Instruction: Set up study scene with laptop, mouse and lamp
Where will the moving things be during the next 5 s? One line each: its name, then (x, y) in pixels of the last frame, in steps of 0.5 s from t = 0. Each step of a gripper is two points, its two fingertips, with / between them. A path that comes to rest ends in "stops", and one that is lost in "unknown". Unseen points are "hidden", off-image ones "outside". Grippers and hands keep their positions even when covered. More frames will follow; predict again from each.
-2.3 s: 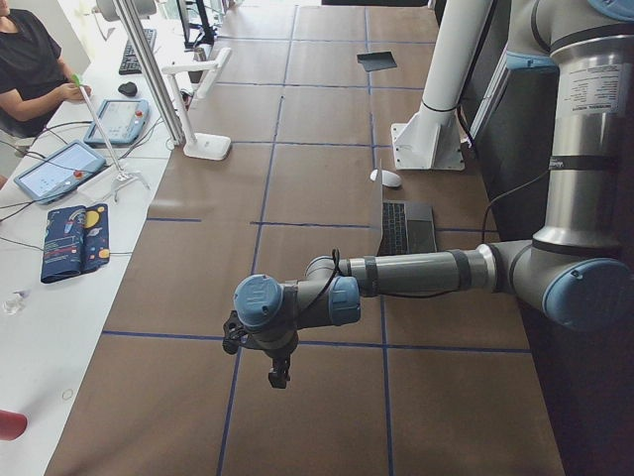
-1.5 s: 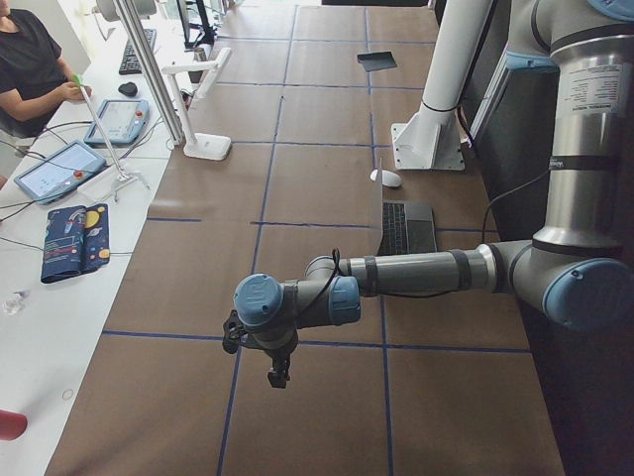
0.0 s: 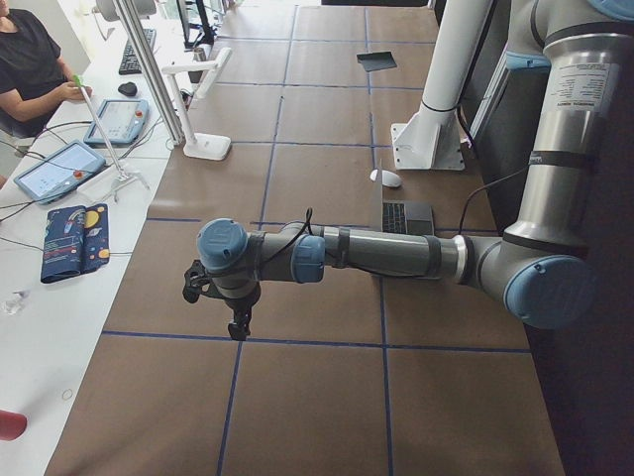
robot's left gripper: (248, 332)/(257, 296) (272, 296)/(274, 261) (318, 241)/(308, 212) (348, 212)/(330, 189) (367, 196)/(342, 180) (377, 192)/(348, 181) (389, 195)/(361, 187) (397, 199)/(369, 192) (402, 201)/(373, 195) stops

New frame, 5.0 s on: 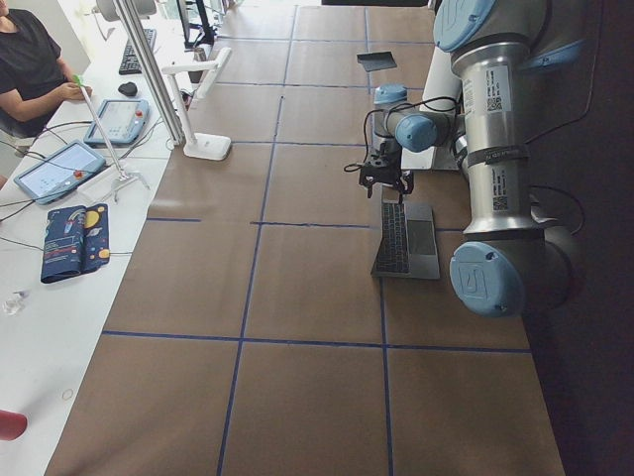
grey laptop: (401, 232) (401, 232) (401, 240) (387, 243) (346, 235) (299, 218) (296, 192) (296, 170) (299, 156) (297, 153) (295, 150)
robot's left gripper: (399, 203)/(371, 198) (394, 204)/(370, 199) (384, 207)/(379, 206) (368, 204)/(367, 204) (326, 190)/(324, 189) (277, 171)/(275, 171) (262, 147)/(260, 147) (277, 131)/(276, 131) (277, 120)/(276, 120) (274, 118)/(272, 117) (273, 117)/(271, 117)

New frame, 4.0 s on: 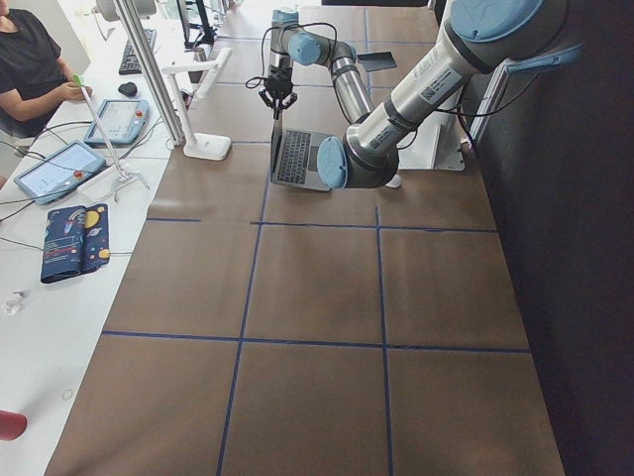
robot's left gripper: (277, 120)/(276, 119) (274, 118)/(272, 117) (273, 117)/(271, 117) (274, 116)/(271, 115) (284, 114)/(261, 110) (287, 107)/(262, 102) (298, 113)/(274, 104) (310, 124)/(290, 109) (315, 126)/(297, 110) (322, 125)/(304, 109) (336, 124)/(320, 107)
robot's right gripper: outside outside outside outside outside outside outside outside (318, 16)/(322, 11) (336, 36)/(337, 30) (353, 51)/(354, 45)

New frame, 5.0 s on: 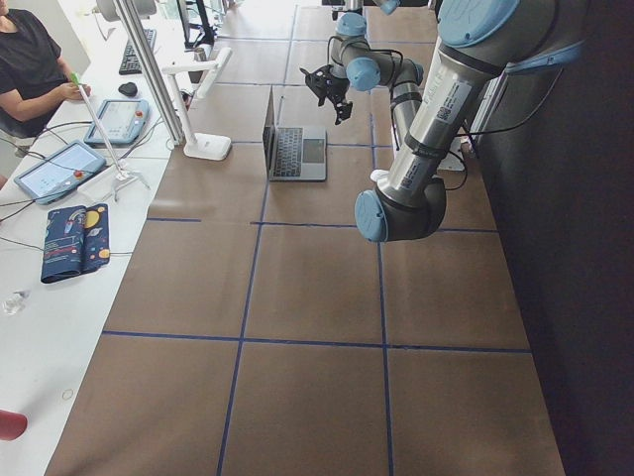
black mouse pad: (376, 61) (376, 61) (376, 61) (376, 61) (376, 61) (376, 61) (376, 61) (361, 67) (347, 77) (332, 89) (313, 103)
robot's left gripper: (336, 124)/(321, 107) (347, 130)/(337, 112) (350, 131)/(341, 112) (350, 130)/(341, 111) (350, 131)/(342, 112) (350, 131)/(342, 112) (350, 131)/(342, 112) (350, 136)/(342, 118) (350, 157)/(347, 139) (352, 164)/(352, 147) (353, 165)/(352, 148)
robot's right gripper: (354, 52)/(354, 46) (359, 55)/(360, 48) (363, 54)/(364, 46) (367, 55)/(368, 47) (370, 57)/(371, 49) (371, 55)/(371, 54) (371, 53)/(371, 53) (360, 60)/(360, 60) (346, 68)/(346, 68) (331, 80)/(331, 80) (310, 95)/(310, 95)

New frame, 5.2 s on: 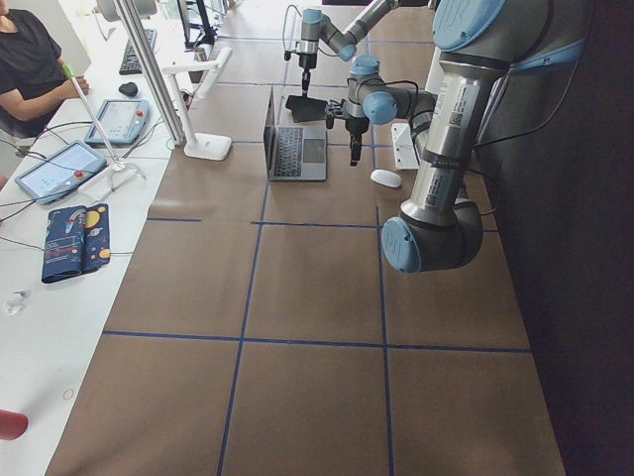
robot's left gripper: (353, 166)/(352, 148) (353, 166)/(352, 149) (353, 166)/(352, 149) (353, 168)/(352, 150) (366, 172)/(367, 155) (384, 179)/(385, 162) (387, 182)/(388, 166) (386, 184)/(387, 168) (384, 187)/(386, 171) (384, 187)/(386, 170) (383, 181)/(385, 170)
robot's right gripper: (305, 99)/(306, 99) (303, 101)/(303, 101) (305, 100)/(305, 100) (303, 99)/(307, 95) (294, 84)/(299, 81) (289, 76)/(292, 71) (287, 57)/(288, 48) (291, 43)/(290, 33) stops

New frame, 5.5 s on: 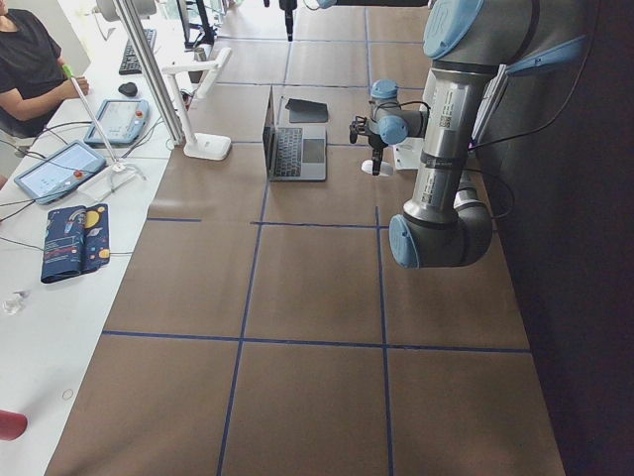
white computer mouse: (377, 168) (352, 151) (333, 126) (319, 109) (311, 100) (309, 103) (306, 106) (305, 110) stops
robot's left gripper: (375, 174)/(376, 163) (352, 157)/(353, 146) (331, 131)/(332, 121) (317, 113)/(317, 103) (310, 104)/(310, 94) (306, 110)/(306, 101) (306, 112)/(305, 102) (306, 112)/(305, 97) (304, 111)/(303, 95) (318, 124)/(317, 107) (318, 150)/(320, 130)
robot's right gripper: (291, 41)/(291, 31) (299, 33)/(298, 22) (314, 14)/(312, 5) outside stops

